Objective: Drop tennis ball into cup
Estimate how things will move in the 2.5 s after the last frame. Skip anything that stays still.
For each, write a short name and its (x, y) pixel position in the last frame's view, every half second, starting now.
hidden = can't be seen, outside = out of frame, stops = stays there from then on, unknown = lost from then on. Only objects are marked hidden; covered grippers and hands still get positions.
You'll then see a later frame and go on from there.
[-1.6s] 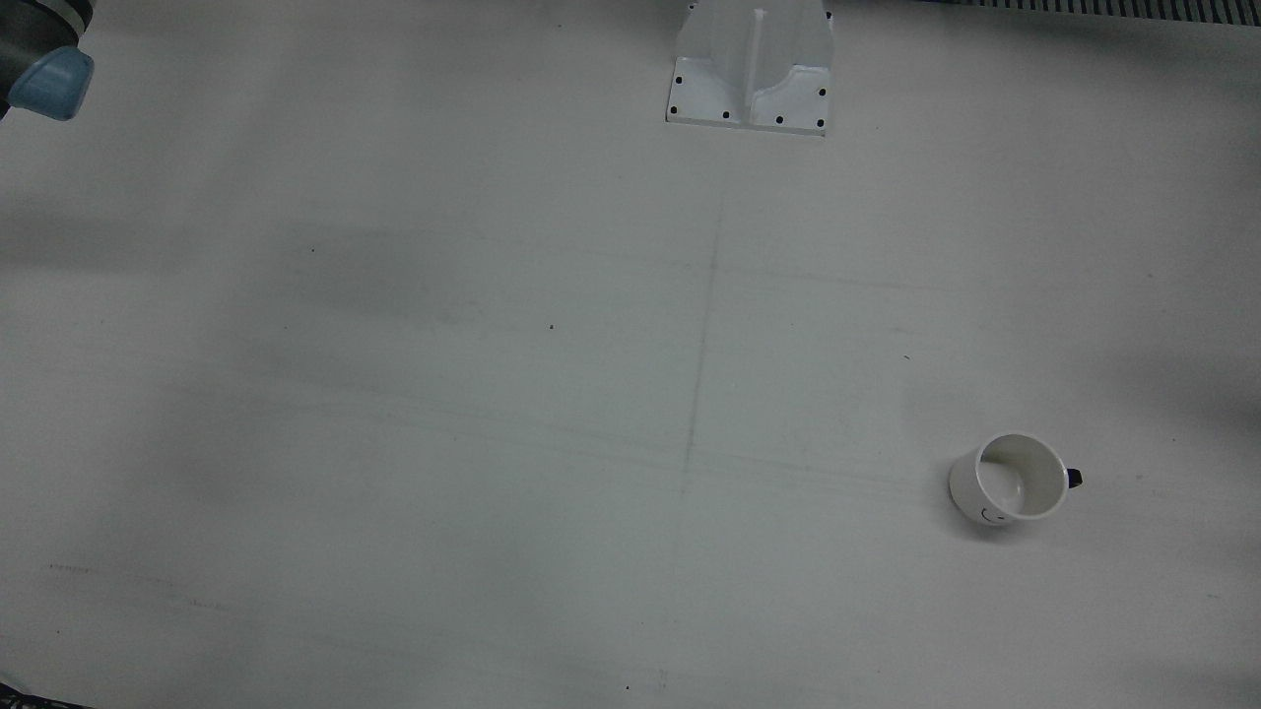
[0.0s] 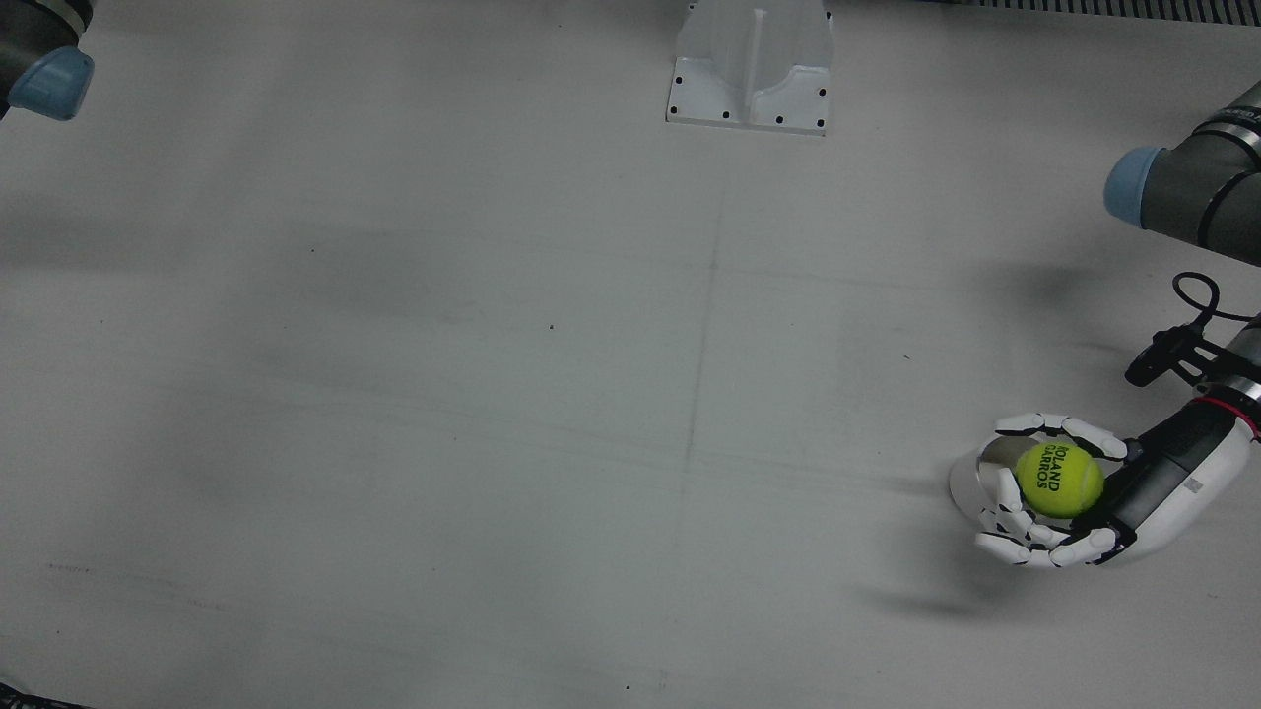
yellow tennis ball: (1058, 479) (1040, 481) (1023, 484) (1005, 486) stops

